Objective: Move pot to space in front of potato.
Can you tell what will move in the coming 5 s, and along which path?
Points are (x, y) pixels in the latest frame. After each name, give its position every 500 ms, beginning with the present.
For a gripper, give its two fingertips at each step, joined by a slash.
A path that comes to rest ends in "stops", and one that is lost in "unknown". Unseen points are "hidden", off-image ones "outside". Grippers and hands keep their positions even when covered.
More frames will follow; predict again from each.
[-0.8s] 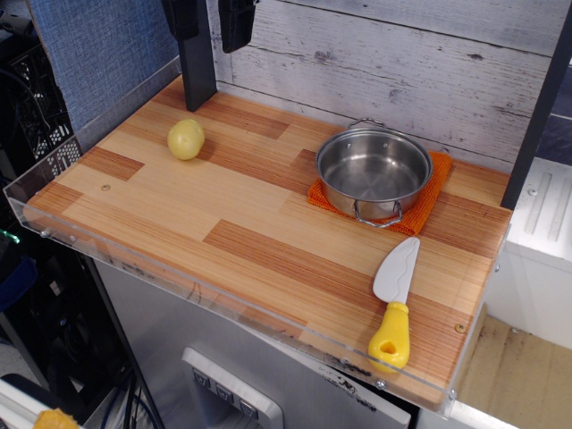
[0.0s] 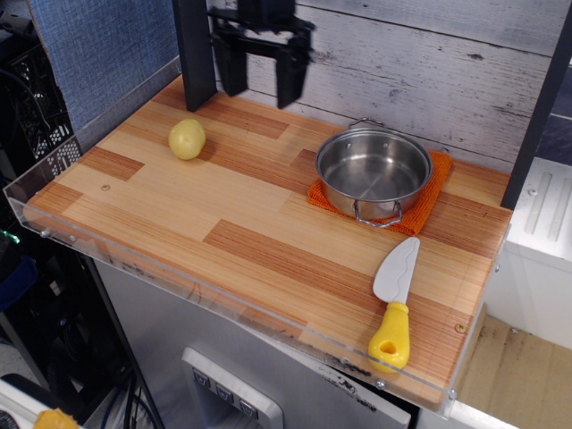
silver metal pot: (374, 173) (374, 173) (374, 173) (374, 173) (377, 174) (378, 174) (366, 137) (291, 117) (194, 126) (137, 140) (133, 161)
black robot gripper: (234, 93)/(285, 105) (266, 126)/(321, 141) (289, 150)/(346, 165) (299, 156)/(349, 171) (312, 160)/(334, 167) (317, 162)/(328, 165) (306, 119)/(317, 122) (234, 95)/(244, 98) (138, 103)/(148, 105) (83, 120)/(94, 122) (80, 141)/(91, 144)

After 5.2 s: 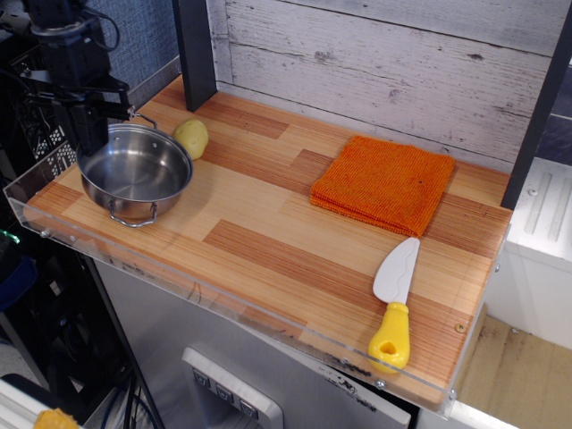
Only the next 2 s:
silver metal pot: (135, 172) (139, 179) (137, 188) stops
black robot gripper: (82, 151)/(93, 154) (80, 154)/(97, 157) (57, 118)/(102, 126) (78, 76)/(127, 83) (99, 33)/(152, 40)

